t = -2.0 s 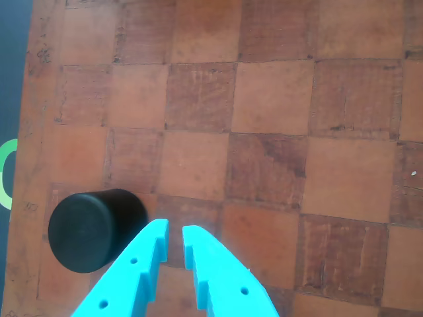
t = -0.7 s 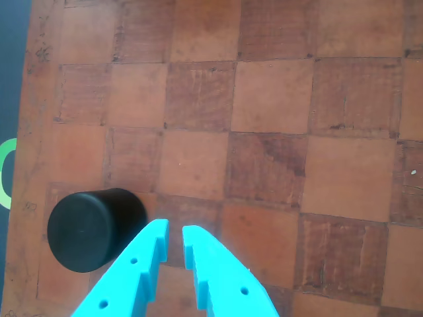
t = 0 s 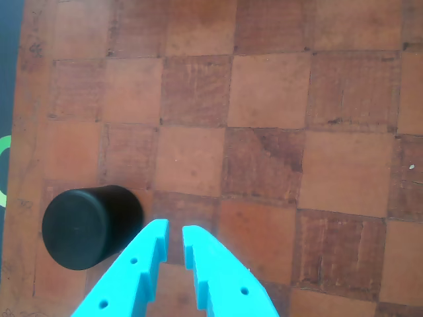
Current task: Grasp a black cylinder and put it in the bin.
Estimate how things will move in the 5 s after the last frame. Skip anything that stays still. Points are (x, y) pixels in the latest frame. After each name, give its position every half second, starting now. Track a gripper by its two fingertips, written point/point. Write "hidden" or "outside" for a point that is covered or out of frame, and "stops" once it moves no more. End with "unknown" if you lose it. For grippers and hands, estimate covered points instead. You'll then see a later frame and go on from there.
black cylinder: (92, 226) (116, 223) (161, 215) (187, 204) (214, 192) (244, 212) (235, 235) (228, 245) (222, 246) (219, 246) (219, 246)
turquoise gripper: (164, 221)/(187, 227) (164, 221)/(187, 227) (164, 221)/(205, 227) (164, 221)/(249, 225) (164, 221)/(293, 224) (164, 221)/(318, 226) (164, 221)/(295, 224) (164, 221)/(282, 222) (164, 221)/(276, 222) (164, 221)/(272, 222) (164, 221)/(272, 222)

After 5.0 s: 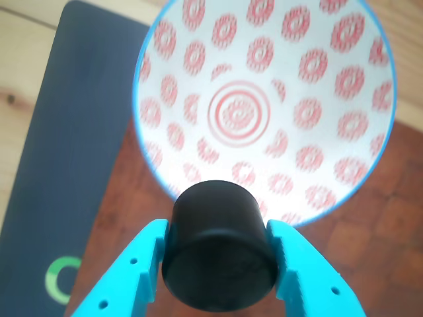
black cylinder: (219, 246) (224, 233) (240, 168) (229, 120) (220, 72) (217, 17) hidden hidden hidden hidden hidden
turquoise gripper: (164, 221)/(272, 222) (164, 221)/(280, 223) (164, 221)/(299, 226) (164, 221)/(219, 227) (164, 221)/(187, 227) stops

